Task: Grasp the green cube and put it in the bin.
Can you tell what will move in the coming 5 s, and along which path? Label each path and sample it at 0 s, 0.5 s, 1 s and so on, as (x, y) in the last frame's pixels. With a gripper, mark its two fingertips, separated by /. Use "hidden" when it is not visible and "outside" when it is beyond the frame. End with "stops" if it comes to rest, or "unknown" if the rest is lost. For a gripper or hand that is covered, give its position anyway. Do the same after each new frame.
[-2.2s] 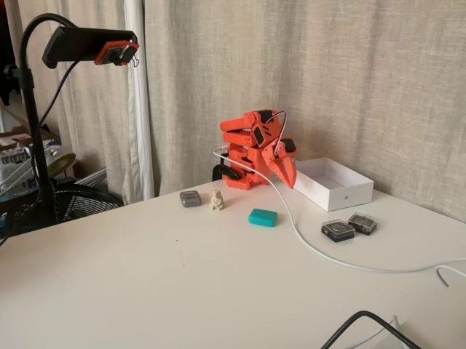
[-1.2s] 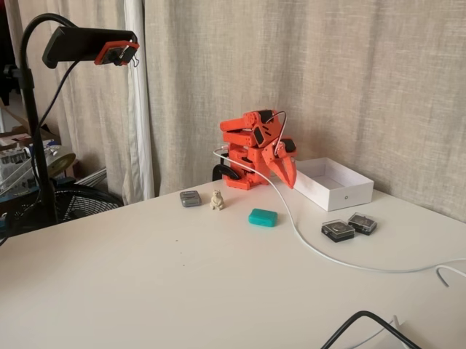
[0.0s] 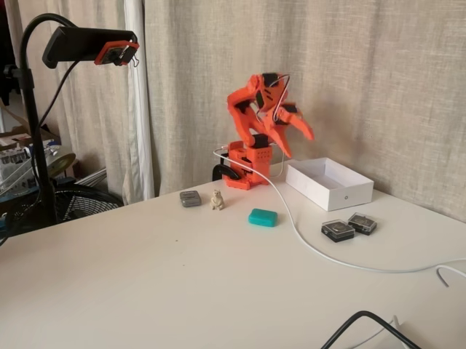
teal green block: (263, 217) (263, 217) (263, 217) (263, 217) (264, 217) (264, 217) (275, 209) (292, 194) (321, 164) (327, 156) (327, 168)
gripper: (292, 158)/(312, 146) (263, 169)/(272, 177) (263, 198)/(272, 216) (257, 213)/(264, 232) (256, 217)/(261, 229) (257, 218)/(261, 228) (262, 220)/(266, 227) (287, 202)/(288, 202) (332, 154)/(333, 153) (326, 156)/(328, 154) (340, 154)/(361, 133)

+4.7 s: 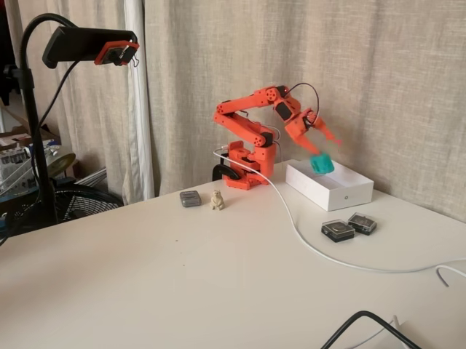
teal green block: (322, 163) (330, 171) (335, 175) (333, 178) (330, 185) stops
gripper: (325, 158)/(341, 146) (342, 161)/(362, 140) (344, 159)/(361, 137) (337, 165)/(355, 146) (341, 167)/(358, 150) (326, 158)/(339, 134) (307, 186)/(322, 173) (291, 190)/(291, 190) stops

